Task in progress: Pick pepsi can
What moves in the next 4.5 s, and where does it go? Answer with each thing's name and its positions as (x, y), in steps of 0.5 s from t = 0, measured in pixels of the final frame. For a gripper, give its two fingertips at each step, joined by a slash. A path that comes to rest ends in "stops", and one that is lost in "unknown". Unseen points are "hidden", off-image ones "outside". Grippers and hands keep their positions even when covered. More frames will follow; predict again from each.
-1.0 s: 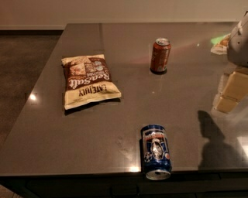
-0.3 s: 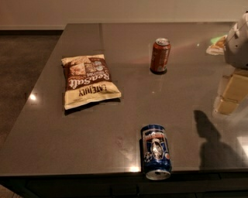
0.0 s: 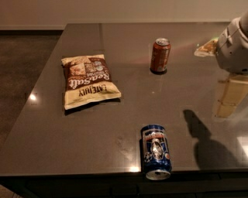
blue pepsi can: (156, 152) (156, 152) (156, 152) (156, 152) (156, 152) (156, 152) (156, 151) (156, 151) (154, 141) (147, 118)
robot gripper: (195, 54)/(217, 117) (179, 62)/(218, 124) (166, 72)/(223, 129) (154, 96)/(226, 143) (141, 124)/(222, 157) (130, 141)/(211, 161) (130, 150)/(196, 162) (136, 155)/(180, 161) (135, 147)/(170, 152) (128, 121)/(164, 129)

